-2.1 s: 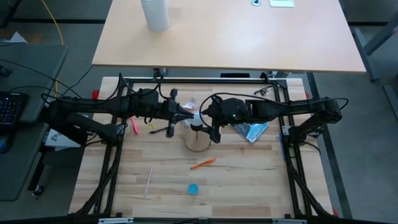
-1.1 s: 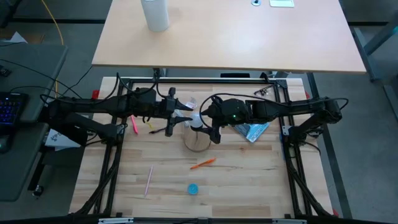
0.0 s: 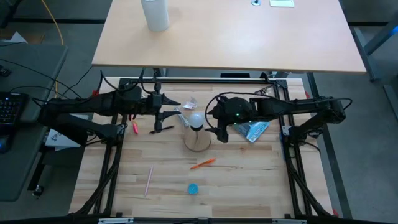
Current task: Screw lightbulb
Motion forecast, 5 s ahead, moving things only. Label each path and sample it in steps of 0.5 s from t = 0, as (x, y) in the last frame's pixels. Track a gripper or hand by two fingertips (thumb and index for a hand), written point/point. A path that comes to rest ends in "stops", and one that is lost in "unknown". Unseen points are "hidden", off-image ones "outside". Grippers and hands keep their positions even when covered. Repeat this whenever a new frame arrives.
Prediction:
robot's left gripper: (180, 105)/(180, 111) (172, 117)/(172, 117) (179, 133)/(179, 133) (194, 135)/(194, 135) (199, 137)/(199, 137) (200, 135)/(200, 135) (200, 130)/(200, 130) (200, 127)/(200, 127) (199, 125)/(199, 125) (196, 122)/(196, 122) (196, 122)/(196, 122)
robot's right gripper: (206, 129)/(207, 114) (211, 129)/(216, 116) (213, 115)/(216, 109) (205, 106)/(205, 106) (200, 109)/(200, 109) (198, 112)/(198, 112) stops

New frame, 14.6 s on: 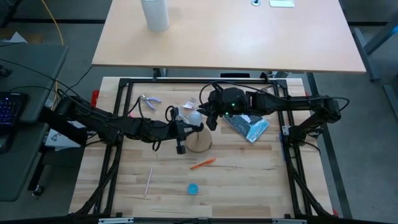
white light bulb: (195, 119) (196, 119) (196, 119) (196, 120) (194, 118) (192, 113) (195, 103) (195, 101) (196, 101) (198, 105) (201, 105)
human hand: outside outside outside outside outside outside outside outside (168, 222)/(172, 210) (173, 223)/(178, 213) (169, 223)/(173, 218)
robot's left gripper: (197, 125)/(198, 127) (197, 126)/(198, 130) (197, 125)/(197, 129) (196, 127)/(196, 131) (196, 127)/(196, 131) (192, 126)/(193, 130) (180, 106)/(182, 111) (185, 97)/(187, 105) (192, 95)/(191, 102) (195, 102)/(193, 109) (193, 99)/(192, 103)
robot's right gripper: (197, 113)/(198, 110) (198, 113)/(199, 110) (201, 111)/(203, 107) (202, 114)/(203, 110) (201, 117)/(203, 113) (200, 121)/(201, 117) (204, 106)/(206, 102) (205, 109)/(209, 105) (205, 112)/(209, 108) stops

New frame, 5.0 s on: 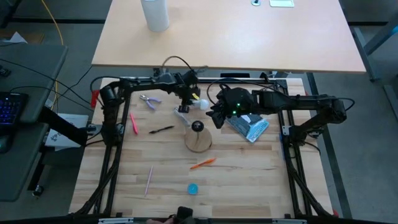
white light bulb: (201, 105) (202, 106) (202, 106) (203, 106) (202, 106) (200, 102) (192, 109) (193, 116) (198, 119) stops
human hand: (169, 223)/(173, 218) (171, 223)/(175, 219) (175, 223)/(180, 219) (177, 223)/(183, 218) (178, 223)/(183, 221) outside outside outside outside outside outside
robot's left gripper: (193, 99)/(192, 103) (197, 93)/(197, 97) (197, 100)/(194, 108) (200, 102)/(198, 110) (199, 106)/(198, 110) (195, 95)/(195, 100) (190, 105)/(191, 109) (194, 116)/(197, 120) (198, 119)/(201, 123) stops
robot's right gripper: (206, 113)/(210, 108) (214, 112)/(218, 107) (214, 115)/(218, 110) (214, 114)/(218, 110) (213, 114)/(217, 110) (218, 112)/(223, 107) (223, 107)/(228, 102) (218, 106)/(222, 100) (216, 106)/(220, 100) (215, 105)/(219, 99) (198, 108)/(200, 106)

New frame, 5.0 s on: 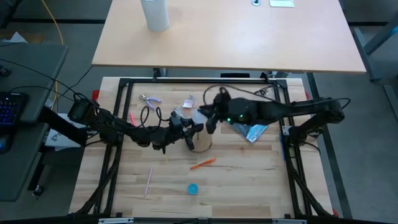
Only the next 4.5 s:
robot's left gripper: (199, 120)/(202, 124) (199, 120)/(202, 124) (198, 117)/(203, 125) (196, 114)/(201, 124) (195, 117)/(200, 127) (198, 118)/(202, 128) (196, 123)/(200, 133) (188, 124)/(193, 133) stops
robot's right gripper: (198, 108)/(200, 106) (198, 109)/(198, 109) (198, 111)/(198, 111) (197, 112)/(197, 112) stops

